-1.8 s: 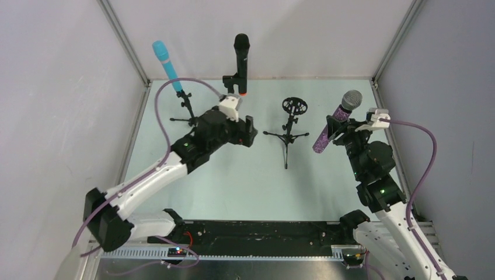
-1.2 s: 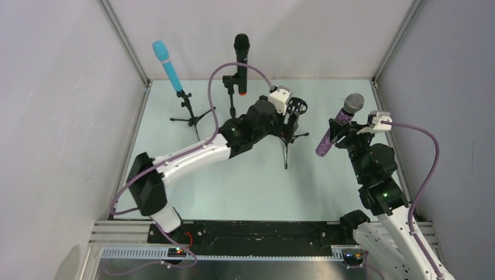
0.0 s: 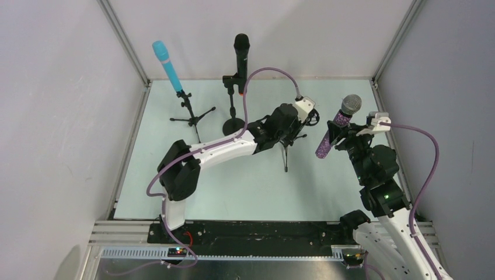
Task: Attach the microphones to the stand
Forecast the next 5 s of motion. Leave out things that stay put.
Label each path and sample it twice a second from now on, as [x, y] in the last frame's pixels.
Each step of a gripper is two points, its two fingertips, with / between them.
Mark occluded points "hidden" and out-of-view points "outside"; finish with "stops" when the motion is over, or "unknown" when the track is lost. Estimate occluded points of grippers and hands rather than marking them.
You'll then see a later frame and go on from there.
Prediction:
purple glitter microphone: [339, 125] [336, 124] [334, 123] [334, 123] [334, 123] [333, 123] [330, 121] [323, 111] [317, 100] [316, 94] [315, 96]
black tripod stand with ring shock mount: [293, 135] [290, 142] stops
robot's left gripper: [293, 122]/[300, 128] [286, 131]/[293, 137] [282, 127]/[297, 140] [278, 116]/[298, 132] [253, 109]/[274, 116] [229, 129]/[248, 128] [213, 142]/[233, 139] [212, 145]/[233, 143] [216, 144]/[237, 143] stops
robot's right gripper: [330, 120]/[341, 120] [328, 118]/[338, 118] [326, 118]/[336, 118] [326, 119]/[337, 118] [325, 119]/[336, 118] [325, 119]/[335, 118] [322, 118]/[333, 117] [310, 110]/[320, 108] [307, 94]/[318, 91] [308, 88]/[319, 84] [307, 93]/[317, 90]

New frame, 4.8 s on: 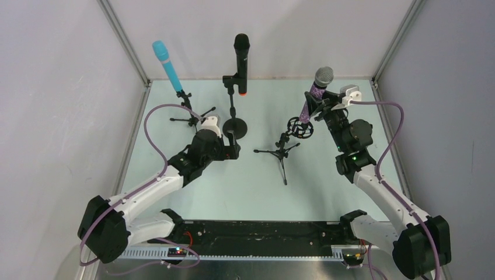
purple glitter microphone: [316, 94] [312, 99] [310, 102] [309, 107] [307, 111] [306, 116] [305, 119] [303, 124] stops
robot's left gripper: [218, 147]/[239, 146] [220, 147]/[240, 147] [220, 148]/[240, 147] [221, 148]/[241, 148] [222, 149]/[242, 149] [221, 142]/[241, 142] [213, 130]/[233, 132] [211, 130]/[231, 132] [212, 130]/[233, 133] [213, 133]/[234, 134] [212, 135]/[232, 136]
robot's right gripper: [308, 91]/[318, 88] [304, 95]/[315, 92] [301, 100]/[311, 97] [300, 106]/[309, 103] [298, 111]/[307, 107] [297, 114]/[306, 110] [296, 117]/[305, 113] [290, 121]/[308, 112] [294, 120]/[314, 111] [307, 110]/[329, 103] [330, 101]/[356, 102]

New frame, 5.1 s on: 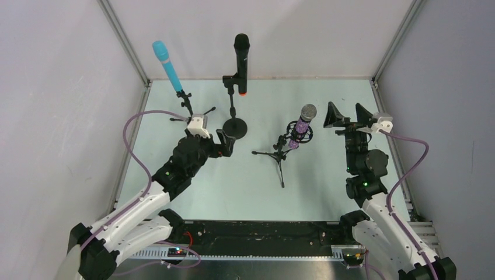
robot's left gripper: [213, 136]/[234, 137] [218, 133]/[239, 137] [192, 123]/[214, 124] [174, 145]/[197, 143] [172, 144]/[194, 144] [165, 138]/[188, 137] [173, 135]/[195, 137] [177, 137]/[199, 138] [167, 141]/[190, 140] [161, 137]/[184, 133] [161, 138]/[183, 134]
robot's right gripper: [332, 101]/[357, 103] [341, 119]/[363, 127] [335, 150]/[357, 156] [331, 144]/[353, 148] [327, 144]/[349, 145] [326, 136]/[348, 137] [324, 139]/[346, 139] stops

